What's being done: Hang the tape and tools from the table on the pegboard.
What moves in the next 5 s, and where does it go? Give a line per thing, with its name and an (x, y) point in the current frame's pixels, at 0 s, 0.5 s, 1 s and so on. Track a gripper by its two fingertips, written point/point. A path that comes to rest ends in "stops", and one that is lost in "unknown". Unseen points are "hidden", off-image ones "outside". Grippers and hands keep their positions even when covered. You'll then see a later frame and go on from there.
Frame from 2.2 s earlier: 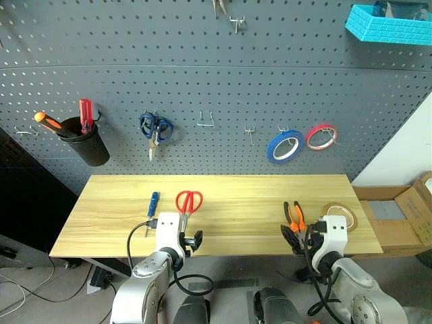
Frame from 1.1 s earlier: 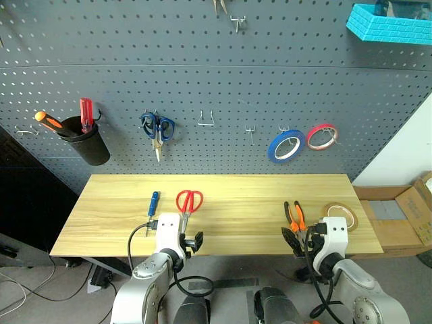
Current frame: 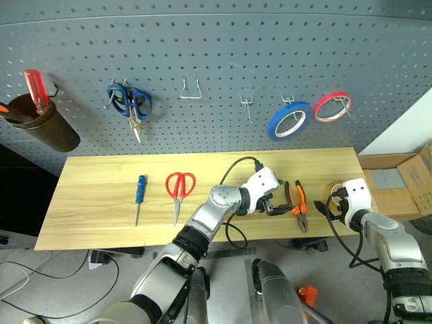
yellow tape roll: (342, 196) (341, 192) (341, 189) (339, 187) (314, 173) (269, 144) (256, 138) (261, 144) (260, 142) (257, 140) (254, 131)
orange and black pliers: (298, 205) (298, 202) (298, 201) (297, 202) (296, 209) (299, 220) (303, 225) (301, 225) (301, 224) (301, 223) (300, 217)
red scissors: (180, 193) (177, 190) (177, 189) (177, 191) (180, 198) (189, 203) (197, 205) (194, 207) (194, 207) (192, 206) (188, 200)
blue screwdriver: (140, 197) (136, 195) (135, 194) (136, 196) (142, 202) (154, 205) (162, 204) (158, 206) (158, 206) (157, 205) (151, 201)
left gripper: (287, 183)/(296, 207) (287, 180)/(297, 205) (284, 176)/(295, 201) (280, 175)/(292, 200) (252, 176)/(267, 197) (213, 173)/(233, 187) (206, 168)/(228, 180) (211, 166)/(233, 180) (212, 166)/(234, 180) (218, 181)/(239, 196) (227, 198)/(244, 217)
right gripper: (314, 201)/(340, 186) (320, 197)/(340, 186) (324, 195)/(340, 188) (324, 195)/(332, 191) (298, 187)/(305, 181) (254, 163)/(259, 156) (245, 158)/(251, 150) (249, 162)/(254, 155) (245, 167)/(256, 153) (249, 191)/(264, 170) (269, 200)/(285, 184)

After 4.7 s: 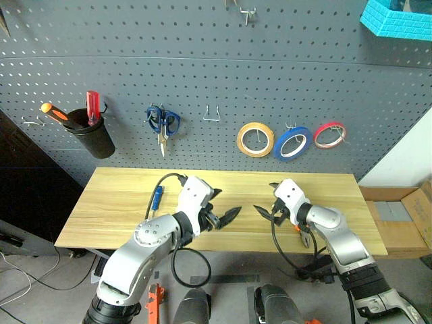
yellow tape roll: (255, 140) (253, 125) (250, 117) (251, 116) (252, 116) (254, 122) (261, 134) hidden hidden (260, 132) (260, 127)
orange and black pliers: (300, 222) (300, 213) (300, 208) (300, 207) (291, 209) (255, 170) (222, 117) (214, 80) (217, 83) (212, 88) (208, 88)
red scissors: (191, 206) (186, 197) (182, 193) (182, 191) (182, 191) (186, 194) (193, 200) (197, 203) (193, 203) (191, 199) (190, 197)
blue screwdriver: (155, 205) (148, 198) (143, 196) (143, 195) (142, 194) (146, 196) (156, 199) hidden hidden hidden hidden
left gripper: (223, 190)/(242, 207) (230, 203)/(246, 224) (232, 208)/(247, 231) (230, 207)/(246, 230) (230, 203)/(247, 225) (217, 190)/(238, 208) (174, 170)/(203, 179) (163, 137)/(193, 145) (173, 133)/(203, 140) (180, 136)/(206, 145) (178, 144)/(203, 153)
right gripper: (253, 205)/(269, 184) (280, 196)/(297, 184) (291, 194)/(306, 186) (292, 193)/(306, 187) (279, 195)/(293, 189) (243, 161)/(260, 150) (208, 110)/(232, 95) (199, 69)/(225, 56) (203, 72)/(229, 60) (195, 80)/(223, 67) (196, 98)/(222, 79)

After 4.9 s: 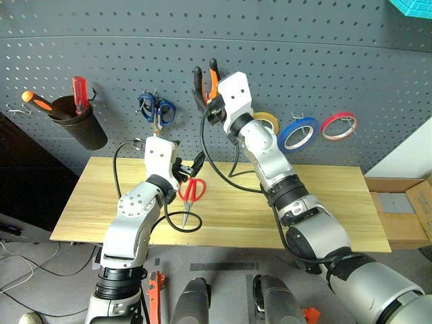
yellow tape roll: (260, 128) (259, 125) (258, 121) (257, 116) (255, 111) (253, 111) (253, 112) (258, 132) (259, 141) stops
orange and black pliers: (208, 88) (208, 90) (205, 86) (201, 80) (197, 75) (195, 74) (195, 75) (210, 99) (217, 111) stops
red scissors: (190, 198) (189, 196) (188, 193) (186, 191) (184, 188) (186, 191) (188, 194) (167, 152) (150, 133) (159, 138) (162, 143)
blue screwdriver: hidden hidden hidden hidden (144, 190) (143, 191) (142, 191) (153, 201) (158, 206) stops
left gripper: (180, 141)/(204, 151) (171, 156)/(199, 161) (170, 171)/(196, 174) (170, 185)/(193, 188) (171, 200)/(190, 201) (174, 201)/(185, 202) (176, 205)/(180, 206) (155, 168)/(161, 170) (140, 149)/(146, 151) (150, 155)/(156, 157) (145, 159)/(165, 162)
right gripper: (192, 90)/(218, 73) (213, 130)/(238, 106) (218, 164)/(237, 135) (219, 196)/(232, 163) (221, 229)/(226, 192) (225, 223)/(230, 185) (232, 216)/(237, 178) (224, 186)/(241, 149) (222, 175)/(241, 139) (225, 171)/(246, 135) (225, 173)/(244, 136)

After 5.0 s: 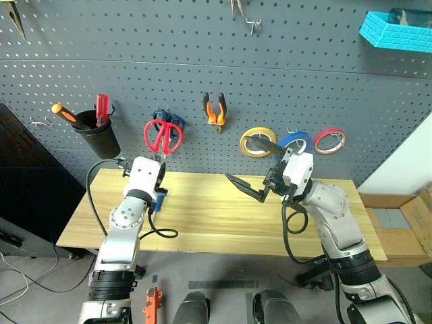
yellow tape roll: (258, 142) (254, 142) (256, 127) (254, 114) (252, 109) (254, 115) (262, 132) (264, 140) (263, 133) (262, 122) (251, 119)
orange and black pliers: (215, 113) (211, 113) (206, 93) (198, 77) (193, 71) (198, 78) (215, 98) (222, 109) (217, 100) (210, 84) (196, 82)
red scissors: (162, 143) (160, 137) (150, 120) (137, 108) (129, 105) (136, 109) (159, 122) (169, 129) (162, 122) (151, 111) (137, 113)
blue screwdriver: (158, 207) hidden hidden (143, 192) (147, 190) (153, 173) (97, 118) (63, 56) (63, 45) (55, 60) (43, 76)
left gripper: (145, 159)/(165, 162) (140, 183)/(175, 186) (135, 183)/(166, 185) (131, 182)/(160, 183) (141, 182)/(159, 184) (150, 167)/(158, 169) (93, 114)/(103, 115) (56, 53)/(67, 53) (56, 40)/(67, 41) (48, 55)/(59, 55) (34, 72)/(46, 73)
right gripper: (225, 173)/(244, 136) (224, 178)/(243, 142) (208, 187)/(222, 151) (202, 193)/(213, 158) (205, 192)/(216, 158) (204, 184)/(218, 149) (190, 154)/(211, 118) (174, 121)/(201, 84) (175, 112)/(202, 77) (184, 115)/(209, 84) (186, 118)/(211, 86)

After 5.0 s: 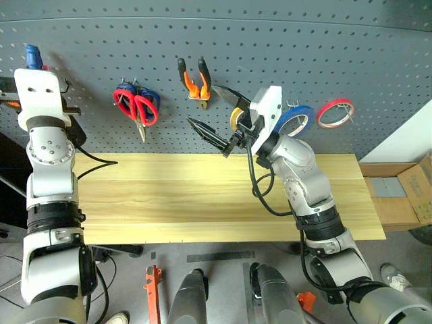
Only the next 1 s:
blue screwdriver: (43, 76) (54, 87) (66, 98)
left gripper: (34, 72)/(46, 73) (32, 81)/(66, 79) (30, 89)/(86, 86)
right gripper: (186, 118)/(211, 86) (191, 123)/(214, 90) (196, 129)/(217, 94)

